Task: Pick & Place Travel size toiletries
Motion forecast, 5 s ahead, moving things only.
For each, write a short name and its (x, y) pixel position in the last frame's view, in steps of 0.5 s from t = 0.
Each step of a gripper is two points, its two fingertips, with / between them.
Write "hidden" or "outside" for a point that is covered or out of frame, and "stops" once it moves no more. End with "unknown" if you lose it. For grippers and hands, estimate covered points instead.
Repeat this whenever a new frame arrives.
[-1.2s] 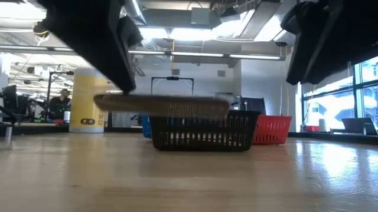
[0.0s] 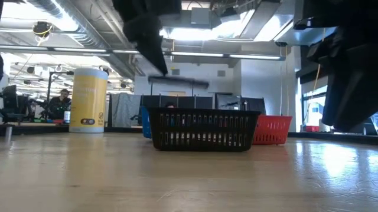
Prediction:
brown comb: (178, 82) (169, 108) hidden hidden hidden hidden hidden hidden hidden hidden hidden
robot's left gripper: (164, 70)/(164, 70) (161, 99)/(161, 99) (168, 108)/(168, 108) (175, 51)/(174, 47) outside outside (94, 1)/(94, 1) (84, 23)/(84, 22) (85, 27)/(85, 27) stops
robot's right gripper: (338, 130)/(326, 125) (334, 129)/(323, 124) (334, 128)/(322, 123) (278, 4)/(274, 7) outside (297, 16)/(297, 16) (298, 37)/(298, 37) (295, 44)/(295, 44) (296, 59)/(296, 60) stops

